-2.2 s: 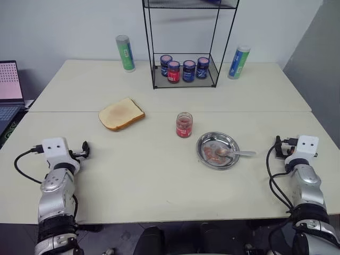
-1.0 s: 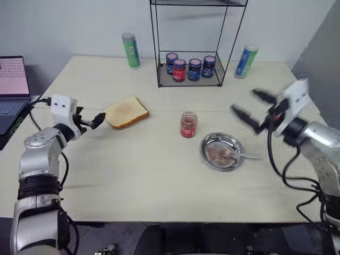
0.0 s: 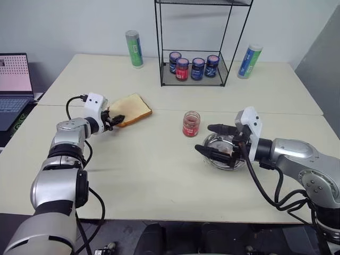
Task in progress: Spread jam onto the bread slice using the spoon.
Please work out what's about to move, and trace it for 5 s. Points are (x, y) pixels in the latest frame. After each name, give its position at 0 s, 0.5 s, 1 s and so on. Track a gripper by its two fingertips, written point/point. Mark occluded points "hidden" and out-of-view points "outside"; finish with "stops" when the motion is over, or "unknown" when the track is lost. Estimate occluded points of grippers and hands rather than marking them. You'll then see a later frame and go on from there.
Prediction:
white bread slice: (129, 109) (135, 111) (161, 134) (183, 160) (180, 160) (176, 160) stops
metal spoon: (242, 155) (240, 154) (240, 154) (242, 155) (241, 154) (239, 154) (238, 153) (237, 153) (237, 152) (229, 140) (215, 121)
left gripper: (124, 116)/(115, 114) (127, 117)/(125, 118) (150, 138)/(148, 139) (172, 161)/(168, 160) (164, 165)/(158, 158) (156, 170)/(147, 157) (175, 164)/(167, 142) (189, 161)/(183, 136) (189, 162)/(183, 137) (185, 156)/(177, 133) (178, 146)/(167, 127)
right gripper: (195, 147)/(208, 127) (206, 143)/(220, 126) (226, 147)/(241, 132) (234, 155)/(249, 142) (240, 159)/(256, 148) (247, 163)/(263, 155) (250, 153)/(257, 154) (248, 144)/(249, 151) (246, 143)/(247, 149) (234, 131)/(235, 135) (216, 109)/(217, 113)

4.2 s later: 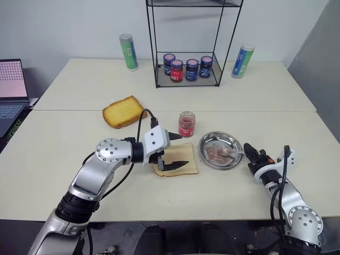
metal spoon: (237, 152) (223, 133) (209, 113) (196, 104) (189, 113) (188, 115) (189, 112) (189, 115) (188, 117) (189, 115) (192, 112)
left gripper: (189, 161)/(183, 137) (182, 152)/(173, 131) (176, 142)/(163, 124) (171, 135)/(155, 120) (171, 133)/(154, 118) (171, 132)/(155, 117) stops
right gripper: (245, 143)/(246, 148) (227, 122)/(228, 126) (208, 101)/(210, 104) (192, 92)/(193, 95) (183, 103)/(185, 105) (183, 105)/(185, 106) (185, 100)/(186, 102) (185, 104)/(186, 106) (184, 107)/(186, 109) (186, 105)/(187, 107) (191, 101)/(193, 103)

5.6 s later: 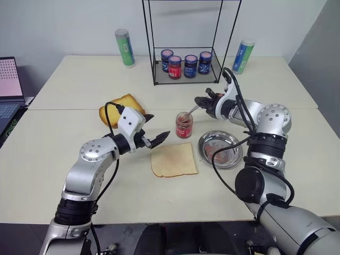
metal spoon: (193, 110) (194, 108) (192, 116) (189, 128) (186, 140) (179, 143) (172, 148) (179, 147) (191, 144) (195, 146) (189, 148)
left gripper: (171, 131)/(154, 115) (171, 132)/(155, 116) (166, 144)/(152, 126) (160, 158)/(148, 138) (155, 173)/(144, 151) (156, 173)/(146, 152) (158, 173)/(147, 152) (158, 173)/(148, 152) (160, 172)/(150, 150) stops
right gripper: (194, 99)/(196, 101) (199, 97)/(200, 100) (194, 104)/(195, 106) (188, 115)/(189, 117) (181, 126)/(182, 128) (174, 129)/(175, 131) (167, 134)/(168, 137) (177, 133)/(179, 135) (190, 131)/(192, 134) (195, 134)/(197, 136) (189, 136)/(190, 138)

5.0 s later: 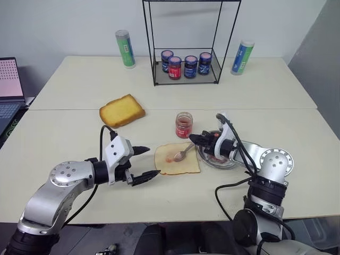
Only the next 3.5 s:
metal spoon: (189, 148) (191, 146) (193, 134) (235, 141) (235, 147) (236, 147) (236, 147) (240, 147)
left gripper: (161, 170)/(150, 149) (160, 171)/(150, 149) (166, 162)/(157, 139) (195, 166)/(188, 141) (198, 167)/(192, 143) (189, 165)/(182, 142) (134, 128)/(116, 115) (125, 125)/(109, 116)
right gripper: (189, 136)/(190, 138) (192, 134)/(194, 137) (197, 120)/(198, 123) (239, 129)/(240, 131) (241, 133)/(243, 136) (257, 121)/(259, 123) (202, 124)/(216, 110) (185, 144)/(196, 125)

